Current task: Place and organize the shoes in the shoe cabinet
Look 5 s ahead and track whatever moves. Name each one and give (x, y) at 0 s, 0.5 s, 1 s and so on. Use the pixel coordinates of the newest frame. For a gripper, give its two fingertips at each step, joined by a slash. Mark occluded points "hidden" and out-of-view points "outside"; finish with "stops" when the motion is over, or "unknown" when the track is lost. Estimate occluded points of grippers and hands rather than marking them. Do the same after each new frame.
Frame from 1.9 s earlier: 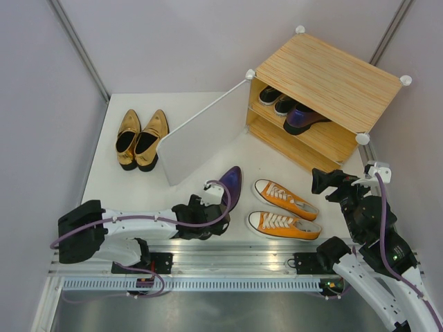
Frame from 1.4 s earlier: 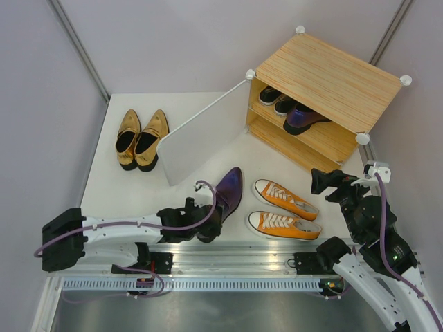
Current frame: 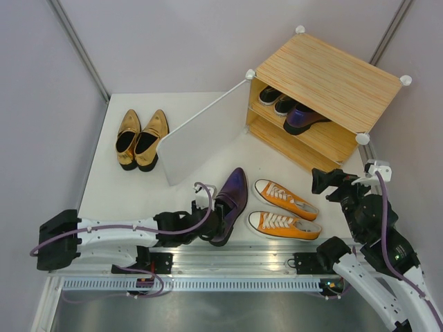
purple loafer: (229, 205) (230, 206) (230, 206) (230, 206) (231, 204) (233, 203) (227, 204) (229, 202) (244, 196) (268, 179) (291, 167)
robot's left gripper: (212, 219)/(226, 222) (208, 220)/(231, 226) (204, 225)/(228, 232) (211, 223)/(233, 233) (214, 221)/(236, 230) (216, 221)/(235, 228) (214, 221)/(233, 225) (214, 222)/(228, 224) (225, 214)/(239, 218) (249, 192)/(264, 202) (268, 181)/(283, 192)
robot's right gripper: (315, 168)/(340, 172) (314, 168)/(339, 172) (314, 168)/(339, 172) (314, 168)/(339, 172) (313, 168)/(338, 172) (313, 168)/(338, 172) (314, 168)/(339, 172) (314, 169)/(339, 172) (322, 166)/(348, 170) (346, 159)/(374, 166) (347, 160)/(375, 168)

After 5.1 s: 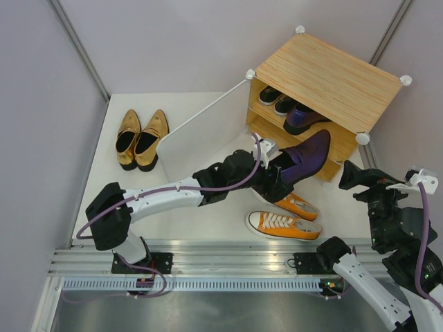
purple loafer: (297, 165) (307, 157) (318, 149) (322, 142) (326, 139) (329, 138) stops
robot's left gripper: (274, 177)/(288, 187) (290, 167)/(304, 178) (300, 154)/(315, 166) (301, 148)/(316, 159) (307, 141)/(322, 152) (311, 142)/(327, 151) (315, 137)/(334, 147) (317, 134)/(338, 145) (314, 123)/(335, 135) (287, 148)/(297, 155) (299, 161)/(301, 163)
robot's right gripper: (348, 160)/(376, 168) (349, 162)/(377, 170) (349, 162)/(376, 171) (344, 163)/(372, 171) (342, 164)/(370, 172) (339, 166)/(367, 173) (341, 167)/(368, 174) (341, 167)/(368, 174) (341, 167)/(368, 174) (336, 159)/(352, 164) (334, 154)/(352, 159)

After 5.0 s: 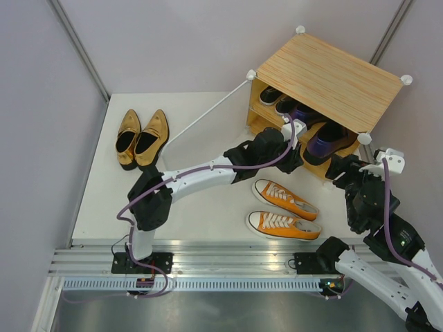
purple loafer: (332, 138) (336, 137) (341, 134) (345, 132) (343, 131) (343, 131) (343, 131) (343, 131) (342, 131) (340, 131) (335, 131)
white cabinet door: (207, 135) (208, 136) (211, 138) (215, 140) (215, 140) (215, 140) (215, 140) (215, 140) (215, 140) (212, 138) (206, 133)
robot's left gripper: (300, 161)/(302, 163) (314, 154)/(315, 156) (321, 151)/(322, 152) (325, 149)/(328, 151) (318, 155)/(324, 160) (306, 163)/(312, 170) (290, 162)/(297, 171) (260, 144)/(269, 150) (250, 147)/(259, 153) (249, 147)/(258, 154) (246, 143)/(256, 149)
robot's right gripper: (335, 154)/(353, 160) (338, 154)/(358, 161) (339, 154)/(360, 160) (338, 153)/(358, 159) (331, 140)/(352, 147) (332, 120)/(356, 130) (351, 100)/(372, 110) (388, 114)/(405, 130) (375, 125)/(385, 137) (373, 125)/(375, 127) (364, 125)/(365, 126)

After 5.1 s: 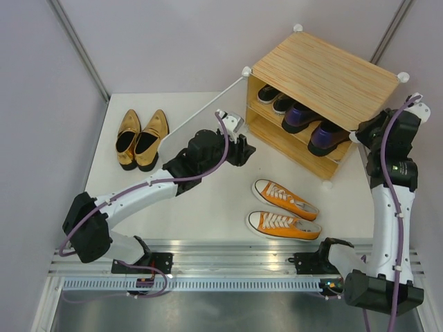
purple loafer: (334, 131) (307, 135) (299, 136) (303, 135) stops
purple loafer: (307, 112) (286, 111) (280, 111) (280, 111) (280, 111) (280, 111) (281, 111) (284, 111) stops
wooden shoe cabinet: (319, 102) (302, 105) (297, 106) stops
white cabinet door: (205, 131) (187, 117) (182, 113) stops
black sneaker: (278, 86) (268, 83) stops
black sneaker: (293, 96) (279, 95) (276, 95) stops
robot's left gripper: (246, 142)/(255, 148) (247, 140)/(256, 146) (259, 141)/(263, 143) (274, 141)/(276, 142) (270, 144)/(274, 146) (242, 122)/(244, 122) (254, 119)/(255, 120) (260, 121)/(261, 121) (247, 123)/(254, 125) (212, 125)/(223, 128) (169, 151)/(182, 148)
robot's right gripper: (361, 124)/(363, 126) (334, 120)/(335, 121) (330, 121)/(337, 125) (330, 121)/(335, 124) (330, 121)/(335, 124) (329, 122)/(335, 124) (329, 122)/(334, 124) (329, 122)/(334, 124) (327, 122)/(333, 125) (318, 128)/(330, 132) (316, 129)/(328, 133)

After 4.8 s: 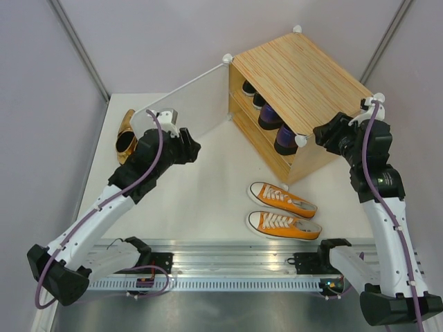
gold loafer: (128, 140) (128, 140) (128, 140) (128, 140) (128, 140) (127, 140) (125, 140) (118, 135) (115, 127) (104, 105) (89, 69)
robot's left gripper: (186, 145)/(199, 145) (136, 157)/(147, 150) (115, 169)/(123, 159) (111, 156)/(116, 145) (117, 156)/(120, 147) (120, 161)/(124, 151) (125, 163)/(128, 156) (124, 163)/(124, 163) (119, 159)/(119, 159) (109, 145)/(109, 145) (96, 115)/(96, 115)
robot's right gripper: (317, 129)/(329, 133) (313, 129)/(325, 134) (311, 130)/(324, 135) (311, 132)/(323, 136) (311, 132)/(324, 136) (311, 135)/(325, 139) (313, 137)/(327, 140) stops

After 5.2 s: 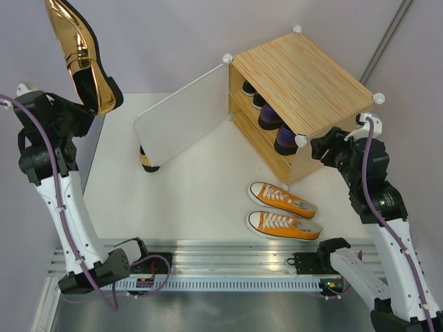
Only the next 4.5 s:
gold loafer: (84, 57) (127, 70) (168, 90) (183, 121) (197, 152) (204, 162) stops
robot's left gripper: (95, 108)/(95, 108) (111, 116)/(111, 116) (157, 137)/(157, 137) (168, 176)/(168, 176) (173, 181)/(173, 181) (182, 158)/(186, 158) (171, 153)/(188, 155) (168, 166)/(186, 165) (167, 171)/(186, 170) (169, 154)/(193, 156)
robot's right gripper: (314, 140)/(329, 144) (315, 141)/(330, 145) (318, 142)/(334, 146) (319, 142)/(335, 146) (320, 142)/(336, 147) (318, 143)/(335, 147) (318, 143)/(335, 147) stops

